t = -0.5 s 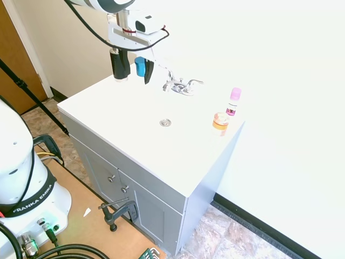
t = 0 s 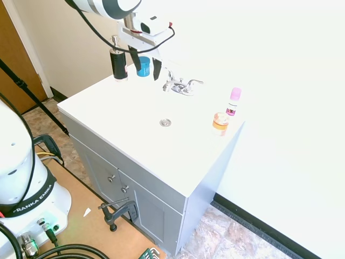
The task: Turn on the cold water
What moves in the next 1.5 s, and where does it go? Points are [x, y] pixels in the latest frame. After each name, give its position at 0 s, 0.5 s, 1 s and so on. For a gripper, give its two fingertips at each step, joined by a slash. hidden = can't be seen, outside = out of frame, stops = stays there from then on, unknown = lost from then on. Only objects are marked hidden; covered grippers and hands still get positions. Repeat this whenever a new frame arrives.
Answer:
robot gripper: [139, 71]/[155, 80] [187, 70]/[201, 79] [202, 77]/[215, 85] [202, 83]/[215, 93]

